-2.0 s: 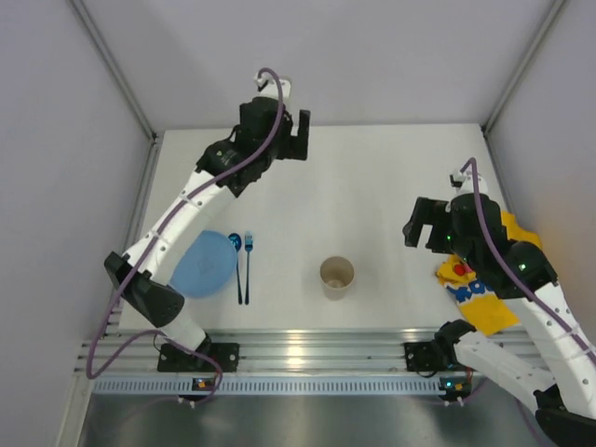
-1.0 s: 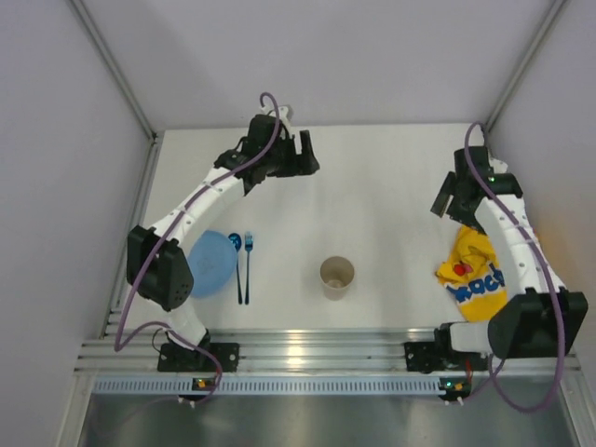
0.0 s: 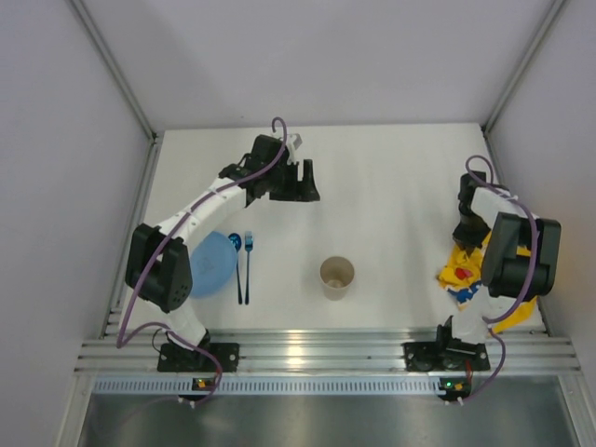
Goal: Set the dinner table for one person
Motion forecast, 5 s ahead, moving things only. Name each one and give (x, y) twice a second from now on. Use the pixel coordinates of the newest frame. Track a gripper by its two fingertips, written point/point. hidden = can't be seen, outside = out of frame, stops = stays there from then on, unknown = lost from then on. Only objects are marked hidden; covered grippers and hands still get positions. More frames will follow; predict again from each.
yellow Pikachu placemat: (495, 274) (391, 223) (367, 207) (367, 206) (367, 206) (367, 207) (364, 210) (359, 213) (353, 213) (347, 209) (344, 214)
robot's left gripper: (296, 197)/(319, 198) (296, 190)/(319, 190) (296, 193)/(318, 193) (304, 208)/(323, 206) (324, 198)/(325, 197) (324, 198)/(324, 198) (320, 203)/(320, 203) (307, 203)/(307, 203) (252, 185)/(265, 184) (247, 194)/(267, 191) (263, 203)/(282, 201)
robot's right gripper: (469, 255)/(470, 255) (364, 211)/(365, 212) (347, 184)/(373, 191) (372, 208)/(400, 216) (385, 216)/(413, 222) (392, 224)/(418, 234) (388, 236)/(405, 244) (407, 244)/(407, 245) (441, 250)/(441, 250) (425, 225)/(426, 225) (417, 247)/(418, 248)

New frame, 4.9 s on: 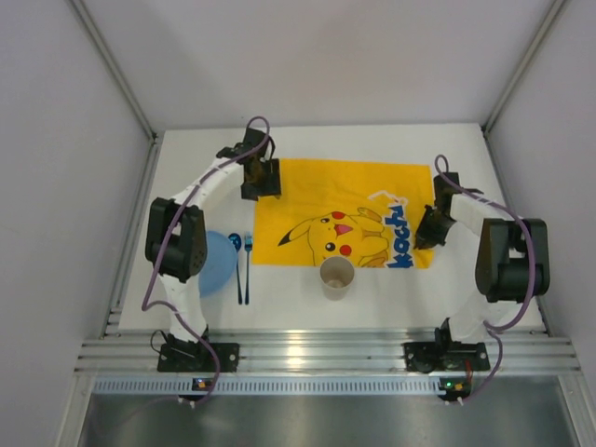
beige cup: (337, 277) (337, 277) (337, 277) (337, 277) (337, 277) (337, 277) (338, 261) (369, 186) (395, 165) (403, 166) (392, 178)
robot's left gripper: (259, 200)/(278, 198) (275, 232)/(291, 228) (267, 247)/(281, 244) (259, 256)/(272, 253) (254, 251)/(272, 246) (245, 246)/(265, 239) (235, 248)/(255, 241) (228, 246)/(250, 238) (220, 247)/(241, 238) (219, 248)/(241, 239) (220, 254)/(237, 248)
robot's right gripper: (417, 248)/(418, 248) (416, 222)/(445, 234) (410, 211)/(440, 224) (398, 217)/(428, 228) (355, 249)/(384, 251) (338, 269)/(360, 265) (348, 261)/(348, 261) (373, 179)/(374, 179) (413, 162)/(413, 162) (409, 169)/(422, 172) (398, 153)/(429, 164)

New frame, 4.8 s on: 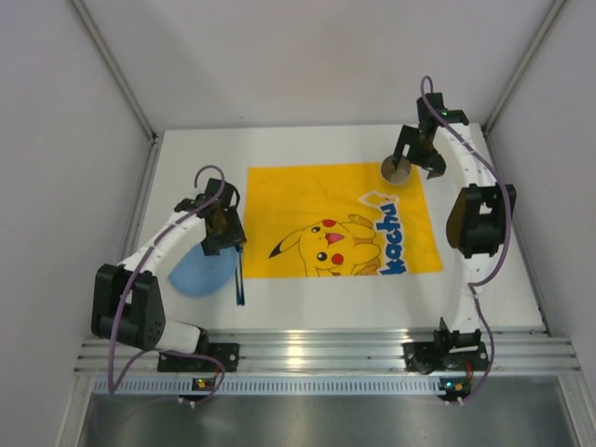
beige cup: (396, 170) (383, 192) (379, 199) (376, 193) (375, 186) (382, 180) (394, 171) (404, 163) (397, 171) (392, 173) (390, 167)
blue plate: (202, 264) (202, 264) (202, 264) (202, 264) (202, 264) (203, 265) (203, 265) (204, 265) (205, 266) (208, 267) (215, 268)
robot's left gripper: (220, 253)/(240, 246) (221, 259)/(234, 256) (221, 262)/(234, 258) (219, 260)/(232, 257) (217, 261)/(230, 258) (219, 263)/(231, 261) (222, 264)/(234, 262) (223, 268)/(235, 265) (223, 266)/(235, 263) (225, 266)/(236, 263) (229, 255)/(241, 252)
robot's right gripper: (397, 168)/(427, 176) (411, 129)/(445, 143) (365, 227)/(399, 225) (367, 198)/(398, 192) (381, 193)/(389, 191) (397, 181)/(398, 181) (422, 162)/(422, 162) (410, 179)/(410, 179) (401, 184)/(401, 184) (396, 183)/(396, 184) (397, 139)/(400, 164)

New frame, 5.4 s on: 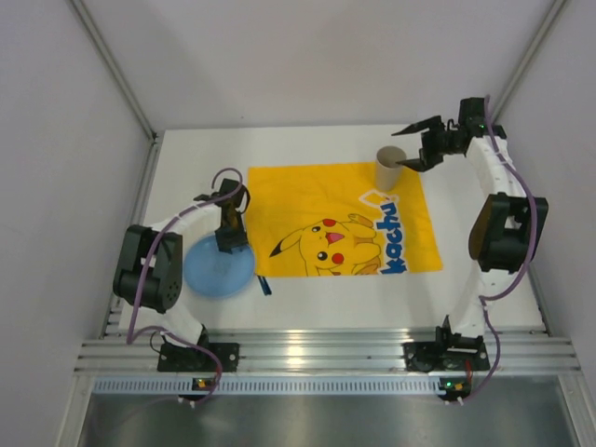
blue plate: (219, 265) (216, 266) (197, 245) (194, 245) (194, 245) (192, 244) (194, 236) (265, 203) (300, 216) (321, 224) (322, 224)
robot's left gripper: (232, 252)/(240, 250) (216, 251)/(224, 249) (188, 232)/(195, 229) (194, 207)/(210, 199) (221, 223)/(238, 217) (218, 232)/(229, 228) (213, 232)/(213, 232) (289, 191)/(289, 191) (355, 229)/(355, 229) (345, 241)/(351, 244) (333, 232)/(355, 240)
robot's right gripper: (391, 137)/(396, 163) (381, 149)/(388, 175) (383, 152)/(391, 178) (386, 164)/(394, 189) (388, 172)/(397, 197) (390, 186)/(399, 210) (391, 189)/(401, 213) (398, 201)/(411, 222) (404, 227)/(420, 246) (405, 232)/(422, 251) (404, 234)/(422, 253)

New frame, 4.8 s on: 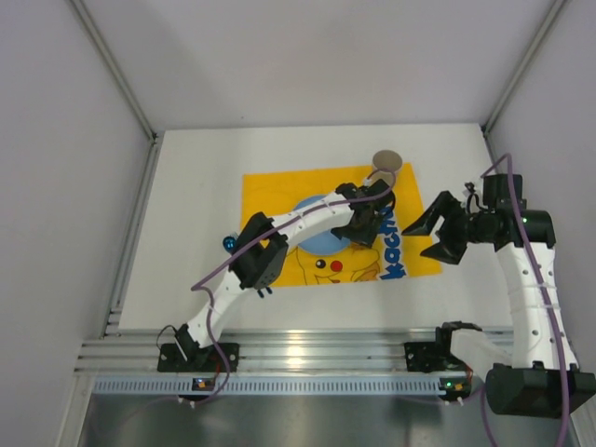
blue metallic spoon: (243, 264) (243, 264) (243, 264) (243, 264) (240, 262) (225, 251) (214, 237) (245, 219) (318, 209) (344, 208) (354, 211)
robot's left gripper: (341, 239)/(362, 247) (255, 218)/(280, 216) (213, 260)/(232, 254) (225, 256)/(241, 250) (224, 259)/(236, 254) (225, 244)/(226, 244) (206, 233)/(206, 233) (226, 186)/(226, 186) (327, 189)/(327, 189) (345, 195)/(345, 195) (345, 197)/(347, 196)
robot's right gripper: (404, 232)/(422, 251) (404, 234)/(422, 253) (404, 234)/(421, 253) (404, 234)/(421, 253) (403, 232)/(421, 252) (403, 230)/(420, 250) (403, 230)/(420, 249) (404, 229)/(421, 248) (371, 222)/(387, 234) (344, 223)/(359, 230) (341, 232)/(341, 232)

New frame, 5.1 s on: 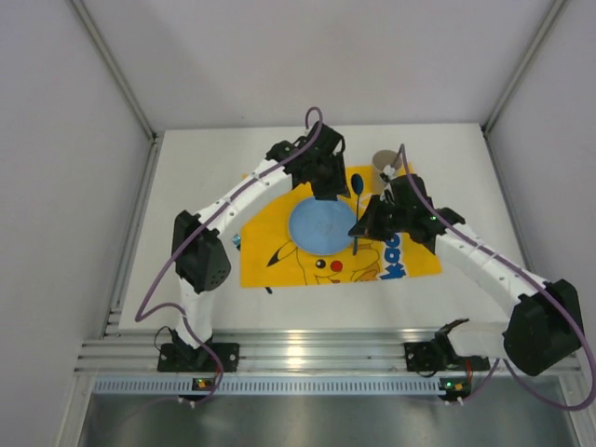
blue metallic spoon: (357, 211) (380, 233) (376, 229) stops
robot's left gripper: (336, 198)/(347, 196) (258, 216)/(275, 212) (237, 227)/(252, 223) (224, 238)/(238, 234) (221, 244)/(234, 240) (229, 235)/(239, 230) (233, 233)/(246, 226) (222, 238)/(233, 231) (232, 242)/(241, 235) (238, 242)/(240, 241) (228, 237)/(228, 237)
robot's right gripper: (351, 232)/(352, 232) (376, 252)/(376, 252) (374, 245)/(375, 245) (379, 237)/(392, 239) (392, 238)/(406, 241) (402, 253)/(417, 255) (405, 249)/(419, 251) (405, 251)/(420, 252) (405, 255)/(420, 256) stops

